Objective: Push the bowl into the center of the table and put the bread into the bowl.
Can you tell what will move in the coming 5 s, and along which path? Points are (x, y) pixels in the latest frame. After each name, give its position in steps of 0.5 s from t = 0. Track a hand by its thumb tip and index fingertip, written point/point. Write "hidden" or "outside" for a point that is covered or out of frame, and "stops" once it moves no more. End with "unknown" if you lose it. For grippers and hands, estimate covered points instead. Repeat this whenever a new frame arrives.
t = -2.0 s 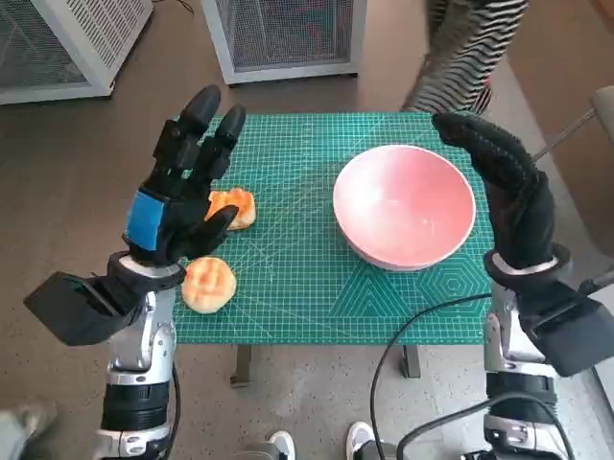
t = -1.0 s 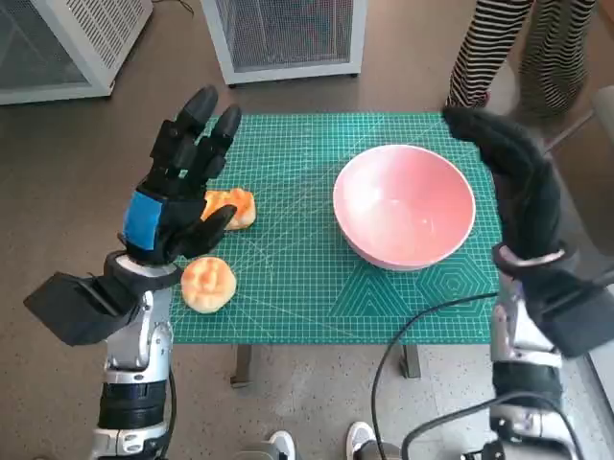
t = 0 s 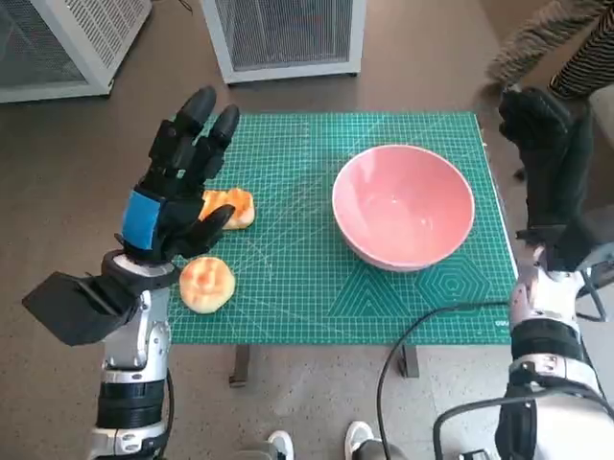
pink bowl: (404, 208) (404, 208) (404, 208) (404, 208) (401, 209) (395, 210) (379, 212) (360, 216) (347, 219) stops
left robot hand: (231, 207)/(234, 107) (225, 208)/(230, 108) (219, 209)/(225, 109) (212, 210)/(219, 110) (204, 213)/(209, 112) (197, 216)/(200, 115) (192, 218)/(194, 119) (185, 220)/(185, 122) (179, 221)/(178, 126) (178, 220)/(173, 126) (178, 218)/(172, 126)
right robot hand: (586, 105)/(509, 93) (572, 119)/(507, 113) (558, 133)/(505, 132) (542, 146)/(498, 147) (525, 149)/(482, 152) (508, 151)/(467, 156) (489, 144)/(451, 149) (466, 136)/(428, 142) (448, 133)/(411, 141) (446, 133)/(410, 142) (460, 104)/(417, 109)

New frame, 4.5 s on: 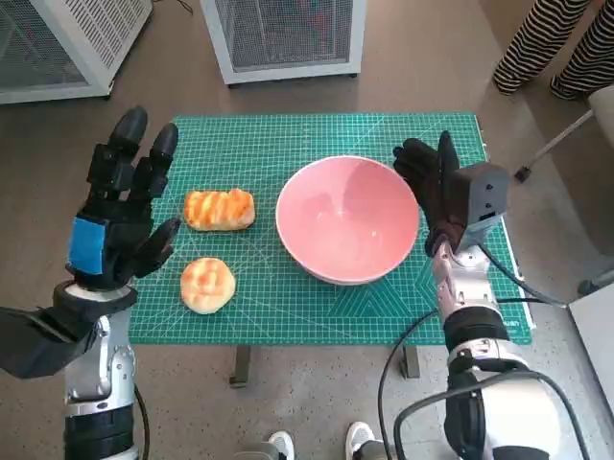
long ridged bread: (220, 210) (220, 210) (220, 210) (220, 210) (220, 210) (220, 210) (220, 210) hidden (220, 210) (223, 211) (223, 183)
left robot hand: (178, 220)/(173, 126) (178, 218)/(172, 126) (188, 211)/(172, 120) (210, 203)/(195, 99) (221, 210)/(224, 116) (226, 220)/(230, 142) (231, 231)/(235, 169) (228, 230)/(228, 181) (227, 227)/(228, 188) (227, 227)/(233, 189) (226, 199)/(233, 159)
right robot hand: (446, 133)/(410, 142) (460, 104)/(417, 109) (519, 81)/(422, 52) (556, 126)/(428, 74) (562, 131)/(426, 80) (568, 134)/(429, 82) (574, 137)/(432, 85) (584, 136)/(436, 83) (588, 142)/(438, 86) (586, 148)/(437, 91) (585, 150)/(435, 93)

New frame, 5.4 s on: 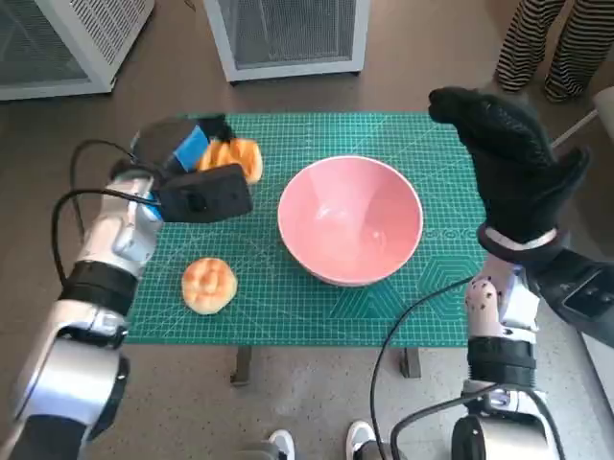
long ridged bread: (224, 161) (270, 135) (329, 167) (349, 201) (342, 214) (336, 230) (339, 232) (346, 231) (345, 233) (341, 238) (336, 242)
left robot hand: (225, 176)/(232, 135) (255, 160)/(278, 104) (308, 188)/(346, 135) (328, 218)/(370, 174) (323, 224)/(370, 172) (309, 228)/(361, 152) (267, 245)/(311, 150) (204, 274)/(230, 173) (187, 290)/(208, 195) (202, 297)/(224, 216) (217, 305)/(241, 238)

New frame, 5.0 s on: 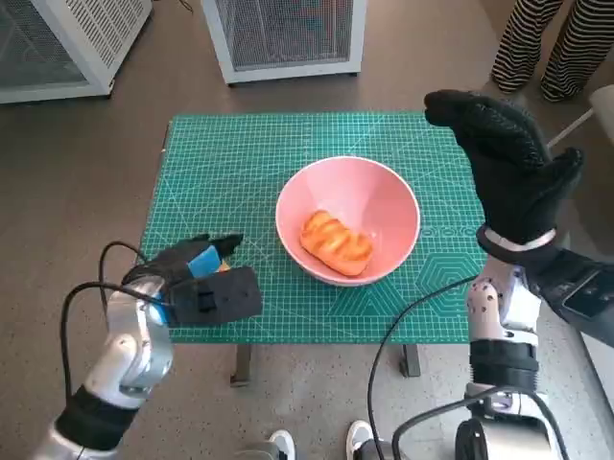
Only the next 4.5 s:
round bread bun: (207, 285) (209, 271) (207, 267) (206, 239) (222, 206) (278, 199) (344, 199) (341, 209) (345, 213) (355, 214)
left robot hand: (217, 305)/(241, 238) (223, 295)/(239, 242) (221, 288)/(238, 245) (220, 264)/(240, 224) (236, 236)/(258, 189) (287, 229)/(315, 186) (346, 227)/(382, 191) (342, 236)/(381, 187) (329, 221)/(358, 152) (310, 191)/(320, 95)
right robot hand: (578, 151)/(429, 98) (586, 153)/(434, 98) (588, 156)/(435, 100) (584, 157)/(432, 102) (578, 156)/(429, 103) (574, 160)/(428, 106) (571, 166)/(428, 110) (579, 171)/(435, 112) (576, 172)/(433, 114) (566, 170)/(426, 115)

